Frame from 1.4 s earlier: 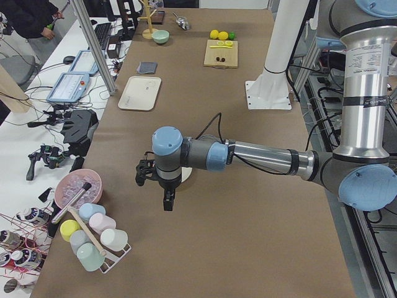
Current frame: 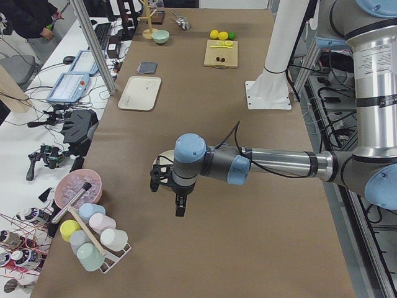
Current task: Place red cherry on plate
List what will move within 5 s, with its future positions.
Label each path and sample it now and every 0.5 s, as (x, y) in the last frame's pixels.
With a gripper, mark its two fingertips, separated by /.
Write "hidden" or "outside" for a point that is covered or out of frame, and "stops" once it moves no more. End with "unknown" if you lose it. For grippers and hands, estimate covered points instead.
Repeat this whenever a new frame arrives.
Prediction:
robot's left gripper: (179, 214)/(180, 191) (168, 208)/(171, 186) (168, 208)/(170, 186) (170, 209)/(172, 187) (167, 203)/(170, 182) (157, 185)/(164, 166) (157, 187)/(162, 169) (164, 189)/(169, 172) (168, 188)/(172, 173) (170, 188)/(173, 179) (171, 187)/(173, 181)

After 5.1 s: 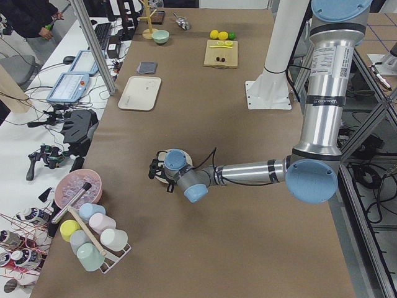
round cream plate: (173, 166) (167, 151) (161, 135) (165, 120) (181, 105) (197, 90) stops
robot's left gripper: (171, 186)/(173, 181) (168, 182)/(168, 181) (154, 158)/(154, 157) (165, 120)/(165, 120) (188, 99)/(188, 99) (199, 99)/(199, 99) (199, 102)/(199, 101) (199, 102)/(198, 101) (195, 104)/(195, 97) (185, 107)/(184, 95) (175, 114)/(179, 103)
robot's right gripper: outside outside outside outside outside (196, 4)/outside (194, 14)/(196, 10) (195, 26)/(197, 21) (200, 40)/(203, 35) (206, 54)/(209, 48) (212, 59)/(215, 53)

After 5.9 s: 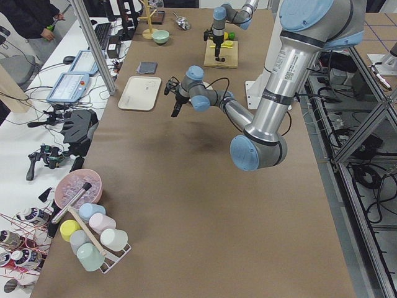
dark red cherry: (218, 59) (215, 58) (213, 58) (209, 59) (196, 72) (194, 82) (194, 86) (195, 88) stops
dark red cherry: (223, 60) (220, 59) (218, 59) (213, 61) (201, 74) (198, 83) (199, 87) (200, 89) stops
robot's left gripper: (172, 117)/(177, 106) (172, 117)/(177, 105) (168, 116)/(172, 105) (158, 131)/(163, 119) (143, 158)/(149, 145) (134, 179)/(142, 164) (135, 186)/(144, 171) (135, 197)/(144, 181) (141, 204)/(150, 185) (144, 210)/(152, 189) (152, 209)/(159, 188)
robot's right gripper: (217, 61)/(218, 55) (218, 62)/(219, 59) (216, 61)/(216, 59) (207, 62)/(207, 61) (196, 74)/(196, 72) (193, 85)/(194, 84) (196, 91)/(197, 89) (187, 84)/(189, 77) (183, 52)/(186, 45) (192, 21)/(193, 15) (200, 4)/outside

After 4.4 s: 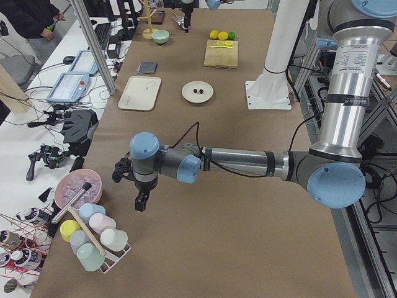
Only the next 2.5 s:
robot's left gripper: (143, 210)/(152, 190) (150, 208)/(157, 187) (155, 211)/(162, 190) stops
robot's right gripper: (189, 27)/(191, 21) (198, 8)/(198, 2) outside stops

